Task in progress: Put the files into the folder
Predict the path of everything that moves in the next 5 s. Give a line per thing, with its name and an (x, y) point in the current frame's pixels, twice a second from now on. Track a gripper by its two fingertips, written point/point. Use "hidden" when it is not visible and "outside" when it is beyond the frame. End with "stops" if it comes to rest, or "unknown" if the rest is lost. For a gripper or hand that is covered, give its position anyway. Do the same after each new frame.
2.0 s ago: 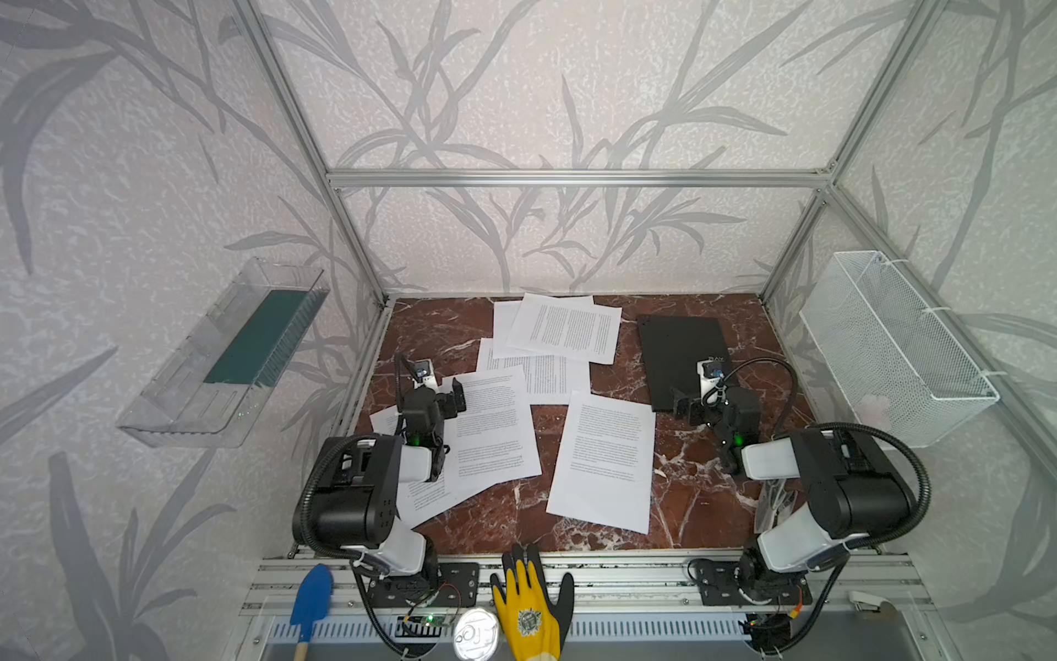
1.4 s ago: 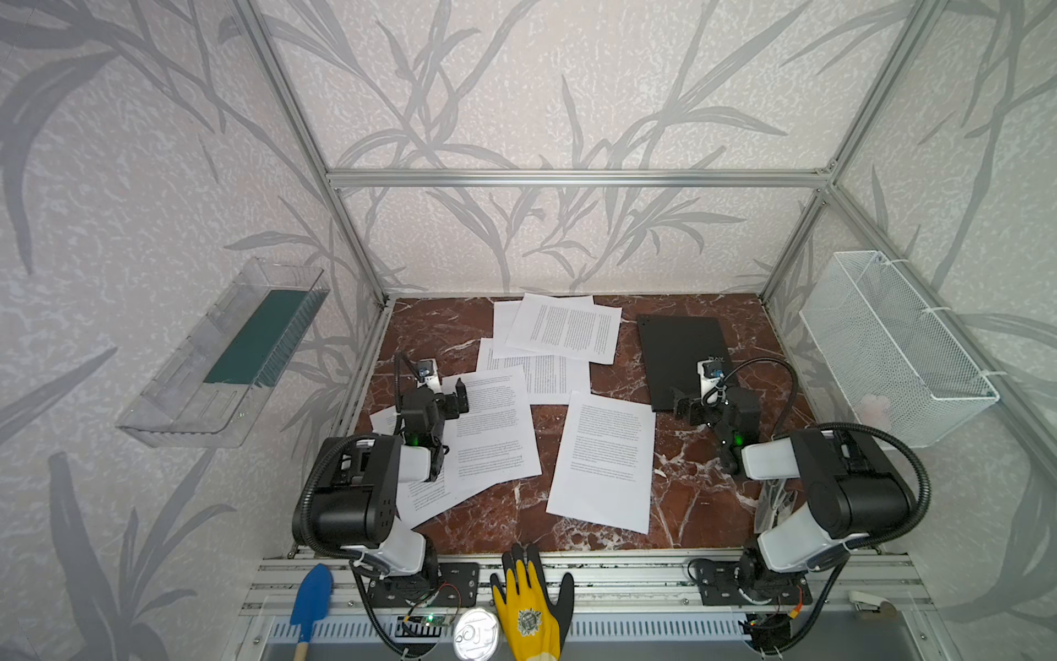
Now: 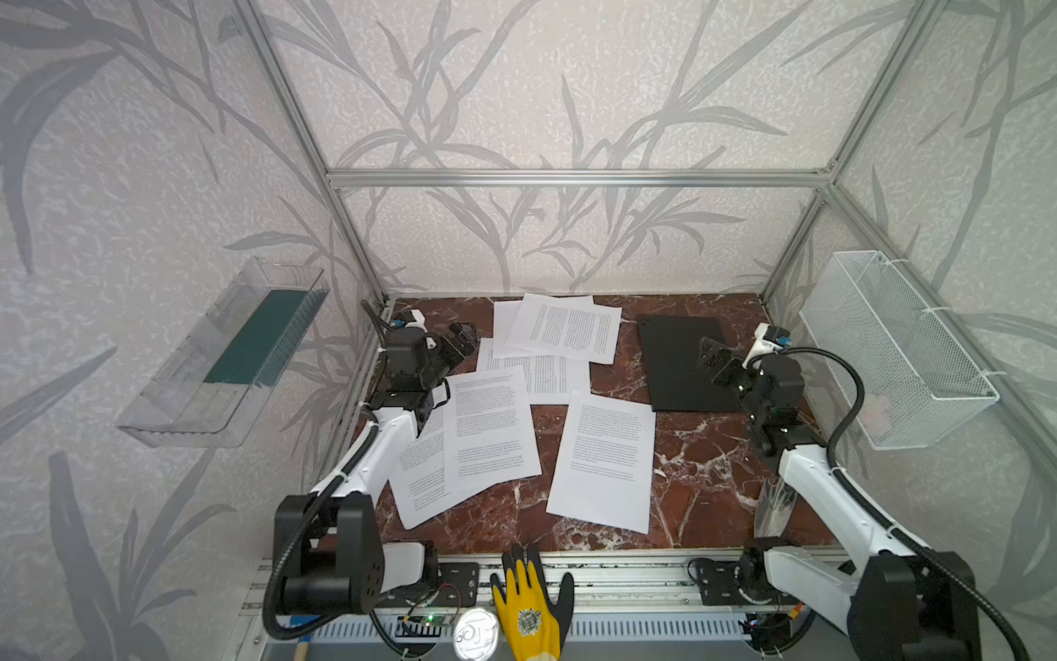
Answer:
printed paper sheet: (603, 461) (603, 461) (604, 458) (609, 441) (590, 387) (566, 382) stops
printed paper sheet: (533, 370) (533, 370) (533, 370) (533, 370) (533, 370) (505, 367) stops
robot's left gripper: (447, 349)/(472, 326) (551, 400)/(580, 387) (598, 463)/(634, 468) (607, 433)/(642, 433) (595, 379)/(626, 373) (560, 376)/(590, 365) (572, 379)/(602, 371) (555, 380)/(591, 381) (528, 420)/(565, 422) (524, 427)/(562, 431) (525, 428)/(562, 432)
robot's right gripper: (702, 341)/(735, 356) (686, 379)/(714, 396) (677, 398)/(708, 415) (675, 403)/(707, 419) (674, 404)/(705, 419) (673, 406)/(704, 421) (663, 411)/(690, 430) (664, 408)/(677, 427) (665, 400)/(669, 412) (668, 397)/(671, 410) (670, 392)/(672, 405)

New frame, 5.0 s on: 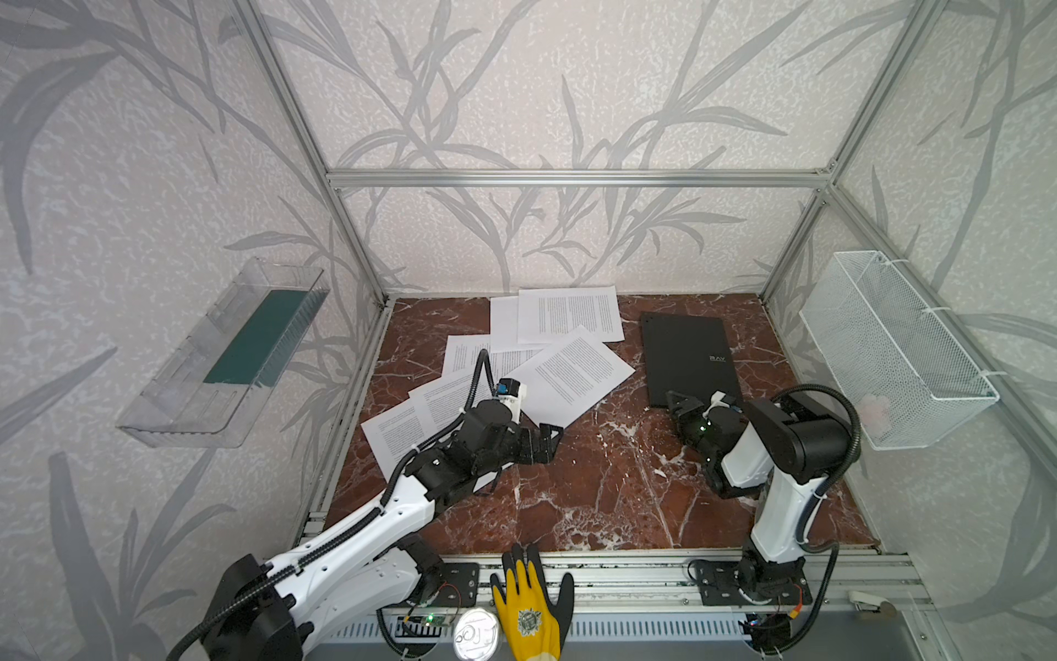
black folder: (689, 359) (690, 352) (692, 344) (700, 341) (694, 345) (671, 364) (676, 386) (654, 398) (636, 412) (624, 423) (621, 426)
robot's left gripper: (525, 428)/(562, 432) (525, 428)/(562, 432) (524, 428)/(562, 432) (523, 427)/(560, 431) (517, 432)/(555, 435) (511, 434)/(550, 435) (511, 433)/(550, 432) (503, 431)/(541, 428) (488, 421)/(527, 416) (480, 409)/(520, 405) (528, 440)/(563, 437)
robot's right gripper: (670, 392)/(672, 405) (671, 386)/(672, 397) (675, 379)/(674, 384) (681, 379)/(682, 380) (685, 378)/(686, 378) (668, 416)/(670, 416) (658, 432)/(660, 431) (636, 448)/(638, 448) (595, 465)/(625, 451) (578, 451)/(613, 427) (627, 418)/(651, 416)

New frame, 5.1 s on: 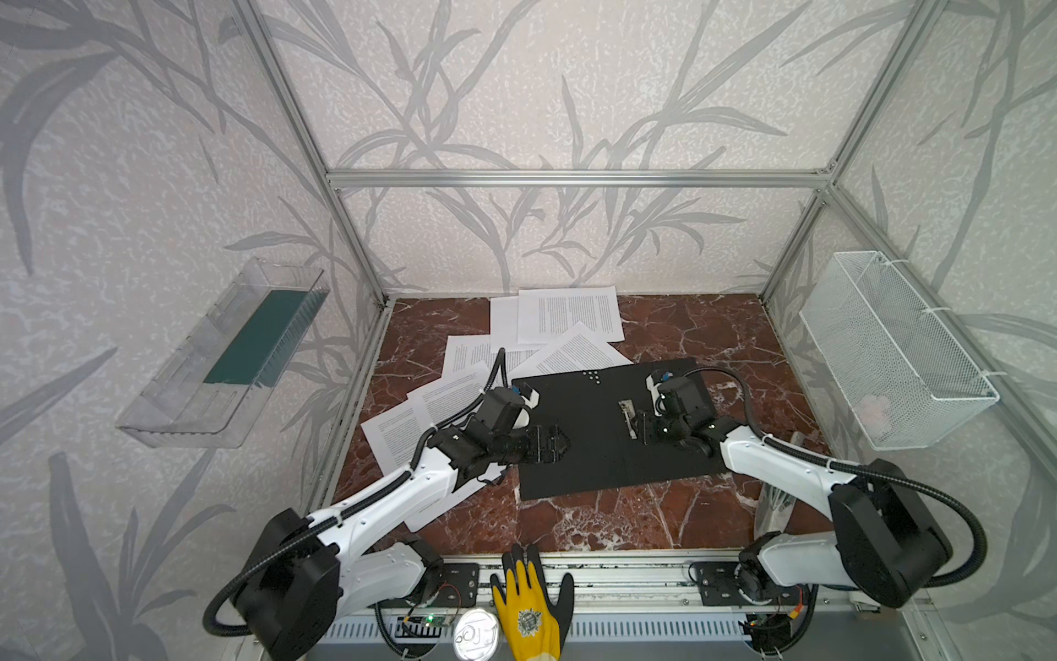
robot's left gripper: (535, 447)/(570, 444) (531, 468)/(567, 465) (531, 456)/(567, 453) (529, 454)/(566, 450) (527, 452)/(564, 449) (524, 450)/(561, 447) (522, 449)/(560, 446) (521, 444)/(558, 440) stops

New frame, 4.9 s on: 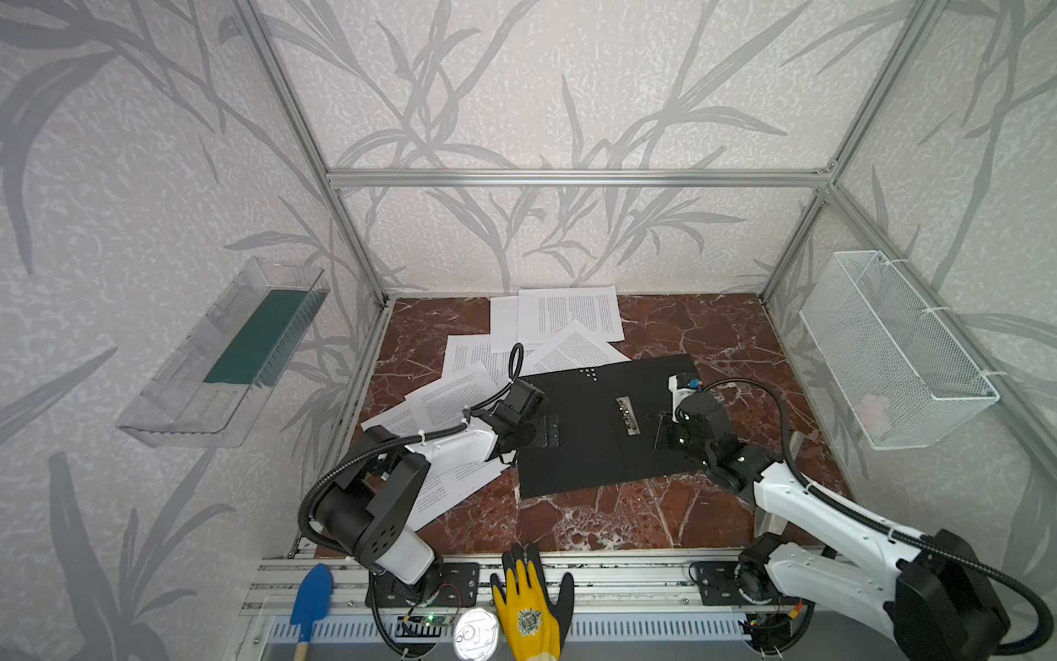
printed paper sheet: (431, 458) (431, 458) (431, 458) (431, 458) (431, 458) (431, 457) (432, 453) (447, 432) (452, 426) stops
robot's left gripper: (518, 438)/(556, 434) (518, 438)/(556, 434) (518, 437)/(556, 433) (515, 442)/(553, 435) (441, 463)/(480, 440) (401, 493)/(430, 453) (397, 500)/(414, 457) (418, 466)/(431, 429) (428, 462)/(440, 429) (420, 474)/(434, 438) (421, 469)/(434, 434)
robot's right gripper: (645, 418)/(651, 419) (624, 432)/(627, 432) (608, 377)/(609, 378) (600, 365)/(609, 366) (537, 421)/(567, 404) (527, 456)/(555, 434) (525, 456)/(551, 436) (530, 451)/(555, 436) (528, 452)/(554, 437) (528, 453)/(553, 439) (491, 448)/(515, 431)

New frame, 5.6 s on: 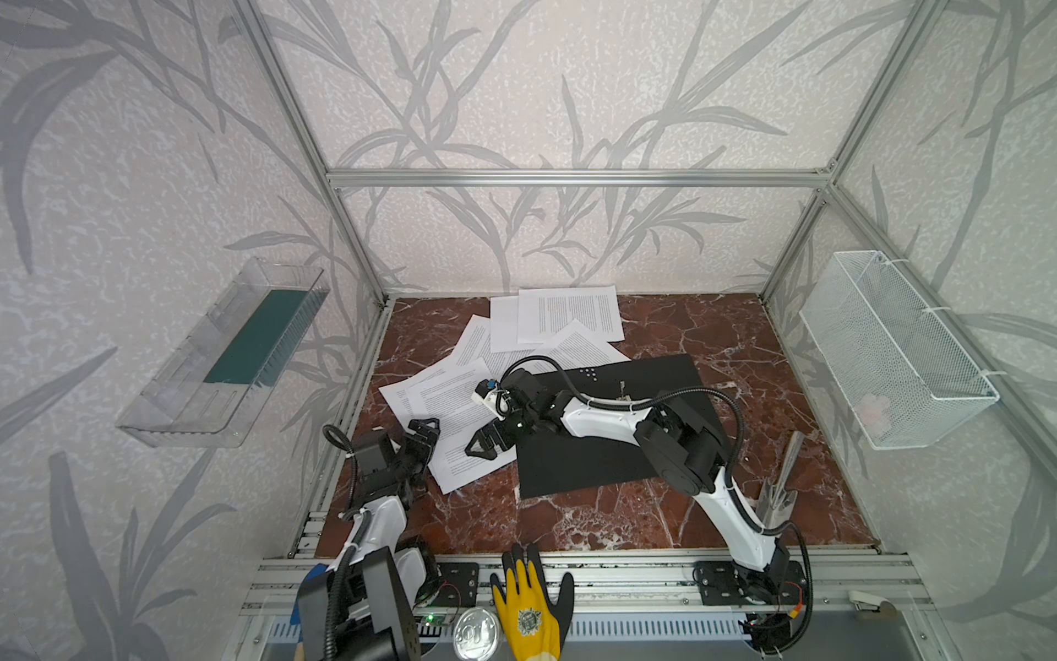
printed paper sheet: (451, 420) (451, 420) (451, 420) (451, 420) (451, 420) (452, 417) (407, 392) (455, 371) (601, 360) (602, 374) (603, 388)
robot's left gripper: (428, 456)/(438, 422) (425, 462)/(435, 429) (421, 453)/(429, 429) (424, 451)/(426, 442) (422, 449)/(424, 444) (422, 449)/(422, 448) (397, 401)/(397, 400) (467, 357)/(467, 356) (644, 355)/(645, 355) (581, 377)/(582, 376) (565, 401)/(566, 401)
robot's right gripper: (466, 453)/(488, 435) (466, 450)/(489, 435) (468, 447)/(489, 434) (469, 447)/(489, 435) (469, 447)/(490, 435) (470, 447)/(491, 436) (487, 422)/(514, 408) (578, 368)/(608, 366) (650, 381)/(680, 392) (671, 377)/(702, 390) (645, 394)/(675, 407)

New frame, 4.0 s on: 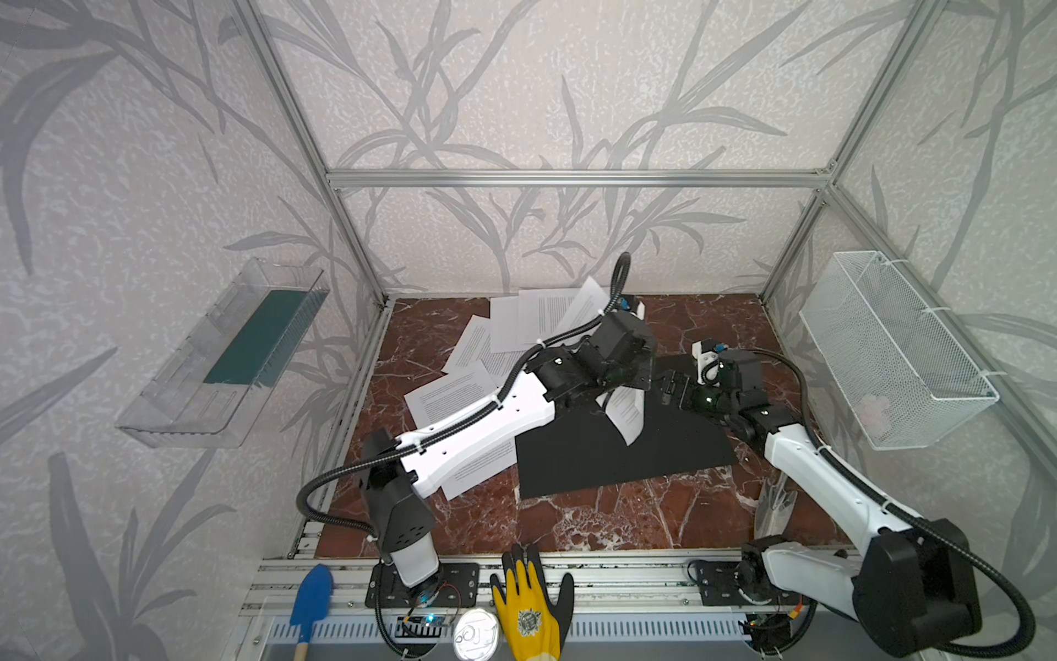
printed paper sheet: (601, 360) (602, 374) (603, 388) (609, 392) (611, 391) (609, 388) (620, 381) (632, 382) (653, 384) (676, 389) (689, 395)
robot's left gripper: (644, 355)/(645, 355) (581, 377)/(582, 376) (565, 401)/(566, 401) (581, 398)/(581, 397) (581, 396)/(582, 395) (581, 395)/(582, 394) (562, 401)/(590, 383) (499, 418)/(536, 415) (487, 437)/(524, 436) (491, 437)/(527, 438) (498, 441)/(534, 445)
robot's right gripper: (650, 381)/(680, 392) (671, 377)/(702, 390) (645, 394)/(675, 407) (637, 395)/(661, 407) (631, 395)/(648, 404) (629, 401)/(632, 402) (645, 400)/(646, 400) (669, 385)/(671, 385) (692, 382)/(693, 381) (713, 384)/(714, 383) (722, 392)/(723, 391)

